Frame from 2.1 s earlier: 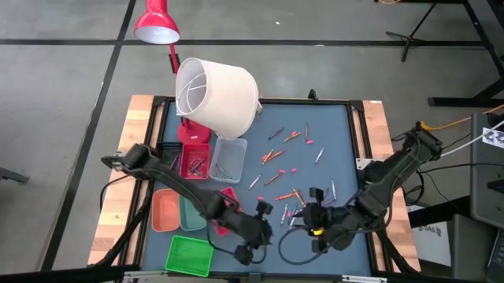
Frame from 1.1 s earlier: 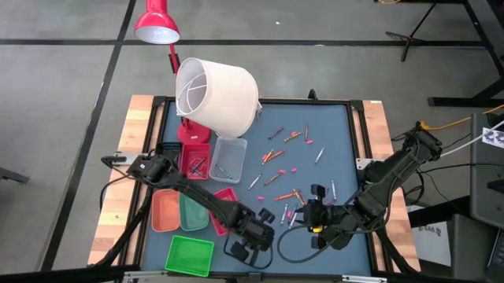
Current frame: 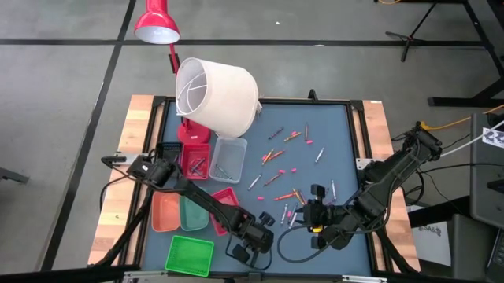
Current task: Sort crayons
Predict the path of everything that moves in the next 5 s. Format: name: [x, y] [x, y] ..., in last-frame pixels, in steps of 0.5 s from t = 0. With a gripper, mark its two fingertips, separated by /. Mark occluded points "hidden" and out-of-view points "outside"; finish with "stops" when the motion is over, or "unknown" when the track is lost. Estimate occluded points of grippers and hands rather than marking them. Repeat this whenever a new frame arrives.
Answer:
robot's left gripper: [264, 240]/[262, 243] [265, 239]/[264, 239] [268, 234]/[267, 234] [261, 203]/[261, 203] [246, 168]/[246, 168] [235, 184]/[235, 184] [229, 206]/[229, 206] [230, 212]/[230, 213] [231, 225]/[233, 229] [230, 247]/[233, 251] [241, 267]/[243, 270]
robot's right gripper: [295, 220]/[296, 212] [301, 215]/[301, 207] [303, 208]/[303, 201] stops

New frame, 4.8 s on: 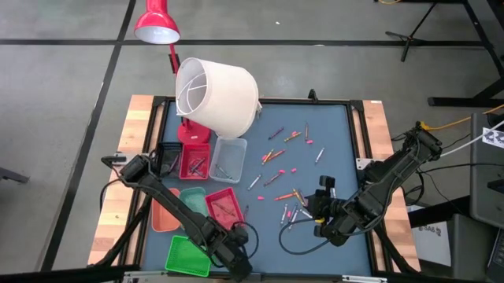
reddish crayon: hidden hidden hidden hidden hidden hidden [220, 220] [218, 209] [217, 201] [218, 208] [219, 209]
robot's left gripper: [235, 259]/[238, 262] [235, 266]/[237, 269] [228, 247]/[230, 249] [226, 240]/[228, 242] [227, 238]/[229, 240] [227, 240]/[227, 240] [233, 245]/[233, 246] [230, 232]/[230, 233] [224, 213]/[224, 213] [223, 211]/[224, 214] [229, 210]/[231, 214]

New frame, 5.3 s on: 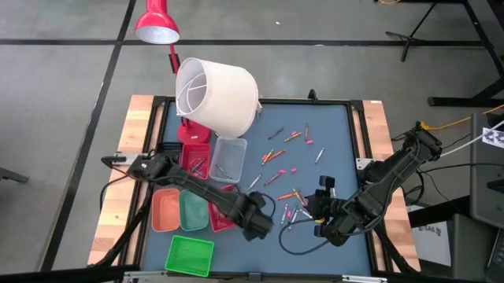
robot's left gripper: [243, 209]/[246, 213] [259, 205]/[260, 209] [252, 207]/[254, 210] [249, 206]/[251, 210] [246, 207]/[248, 211] [245, 209]/[246, 213] [245, 210]/[246, 212] [248, 212]/[248, 212] [255, 207]/[255, 208] [248, 191]/[249, 192] [249, 177]/[249, 178]

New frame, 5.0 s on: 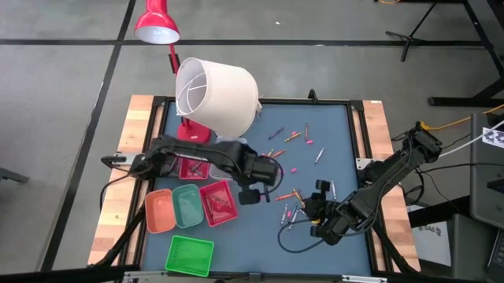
robot's left gripper: [249, 177]/[249, 178] [216, 159]/[217, 160] [177, 154]/[178, 155] [174, 155]/[174, 155] [174, 156]/[175, 156] [180, 155]/[184, 157] [185, 155]/[189, 157] stops
robot's right gripper: [301, 208]/[302, 201] [301, 208]/[302, 201] [295, 203]/[296, 196] [285, 184]/[288, 177] [282, 169]/[284, 163] [273, 175]/[273, 168] [274, 192]/[273, 185] [281, 220]/[278, 213] stops

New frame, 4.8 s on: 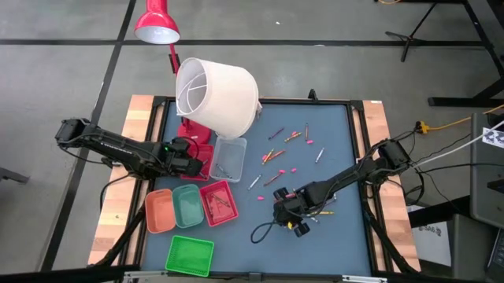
pink crayon with pale wrapper: hidden hidden hidden hidden [235, 193] [223, 182] [220, 182] [220, 181] [221, 181] [222, 182] hidden
robot's left gripper: [187, 155]/[191, 157] [187, 155]/[191, 157] [191, 155]/[194, 157] [210, 166]/[212, 170] [222, 180]/[222, 185] [222, 180]/[222, 185] [225, 180]/[225, 185] [226, 177]/[226, 183] [226, 179]/[226, 180] [226, 179]/[226, 180] [215, 196]/[215, 196]
robot's right gripper: [283, 220]/[280, 214] [281, 217]/[281, 216] [276, 214]/[275, 213] [259, 202]/[259, 201] [238, 191]/[238, 190] [229, 184]/[229, 183] [228, 182]/[228, 181] [226, 180]/[227, 180] [227, 180]/[227, 180] [226, 184]/[228, 177] [243, 199]/[242, 191]

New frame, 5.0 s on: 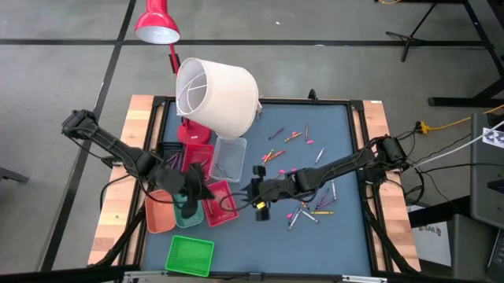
crayon with white wrapper: [310, 216] [310, 216] [310, 216] hidden hidden hidden hidden hidden hidden [261, 204] [239, 198]
robot's left gripper: [215, 196]/[215, 196] [187, 202]/[187, 203] [182, 194]/[183, 196] [185, 193]/[186, 196] [187, 192]/[189, 195] [188, 191]/[190, 194] [193, 190]/[194, 193] [199, 191]/[200, 194] [211, 192]/[211, 196] stops
robot's right gripper: [243, 199]/[242, 191] [259, 208]/[258, 200] [274, 205]/[275, 198] [291, 217]/[293, 210] [307, 214]/[309, 207] [307, 213]/[308, 208] [305, 213]/[306, 212] [305, 211]/[305, 211] [298, 214]/[298, 214] [277, 208]/[277, 207] [236, 201]/[236, 200]

